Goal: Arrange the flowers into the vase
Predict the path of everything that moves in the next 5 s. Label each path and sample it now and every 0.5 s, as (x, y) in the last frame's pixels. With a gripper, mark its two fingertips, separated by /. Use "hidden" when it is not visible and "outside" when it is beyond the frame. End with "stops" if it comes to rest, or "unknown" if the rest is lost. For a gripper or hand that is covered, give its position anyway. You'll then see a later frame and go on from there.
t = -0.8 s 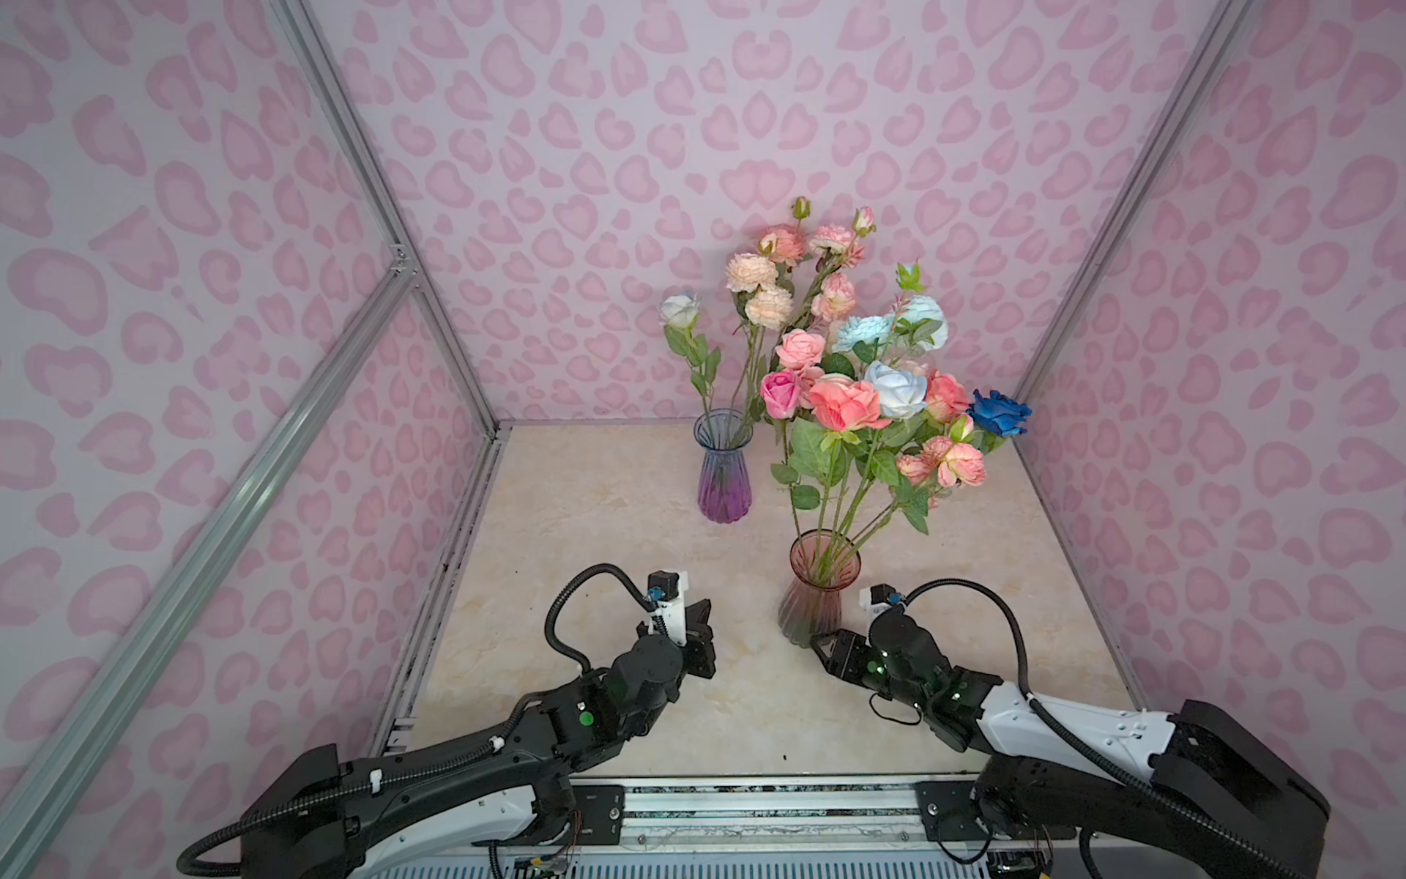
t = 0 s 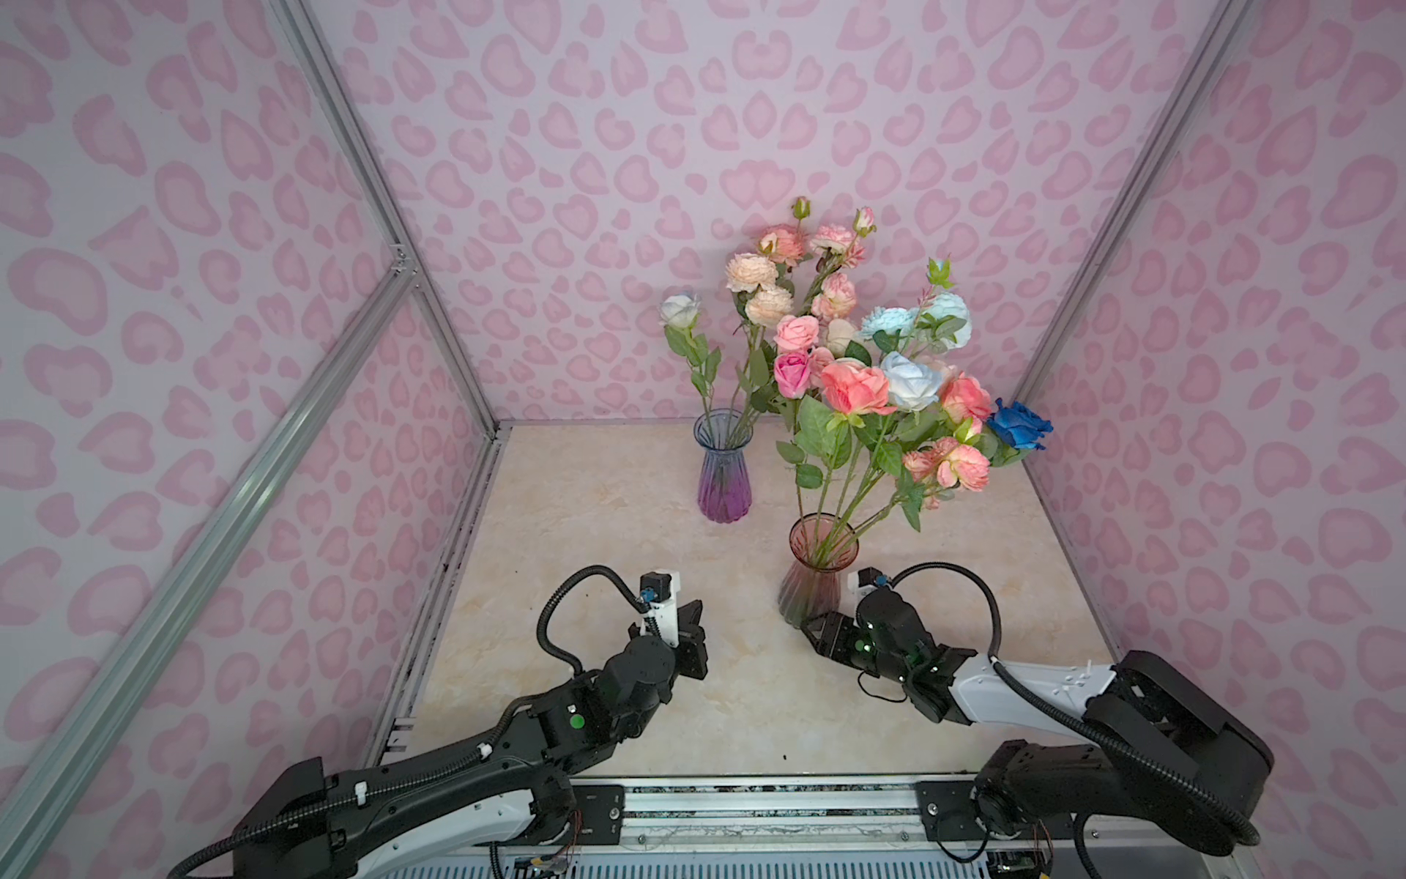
robot's left gripper: (699, 603)/(701, 604) (690, 594)/(694, 595) (623, 552)/(689, 566) (575, 567)/(645, 574) (595, 556)/(662, 578) (543, 563)/(605, 560) (535, 550)/(593, 546) (543, 543)/(598, 540) stops
robot's right gripper: (803, 624)/(823, 632) (805, 618)/(826, 626) (881, 586)/(923, 599) (920, 570)/(984, 569) (908, 563)/(975, 547) (916, 563)/(985, 549) (910, 576)/(976, 559) (912, 588)/(978, 568) (911, 589)/(976, 571) (923, 560)/(990, 552) (922, 562)/(984, 555)

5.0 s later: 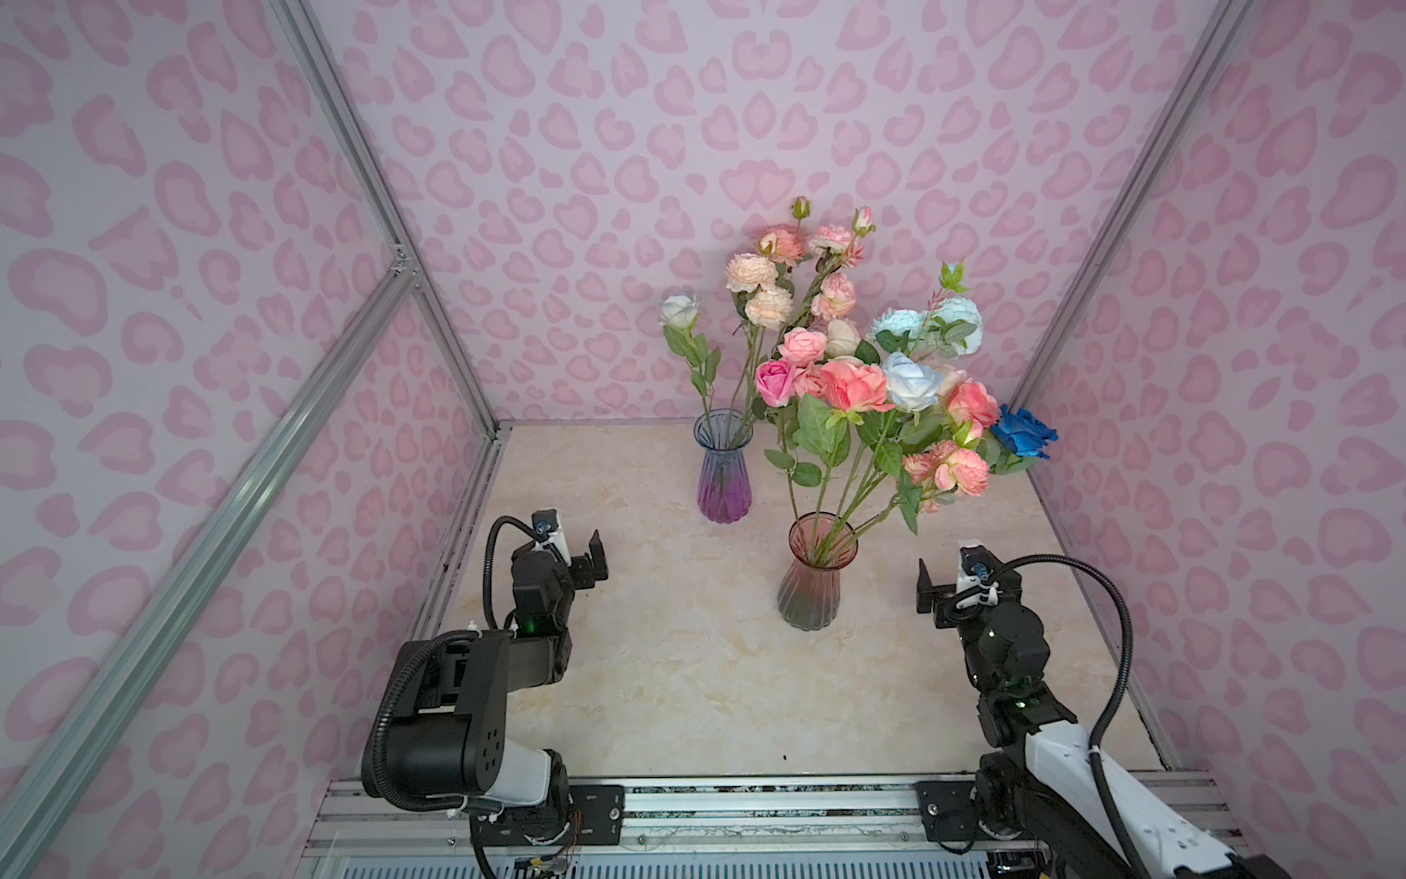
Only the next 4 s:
robot's right gripper: (922, 562)/(984, 555) (911, 552)/(971, 544) (906, 558)/(964, 552) (928, 523)/(986, 528) stops

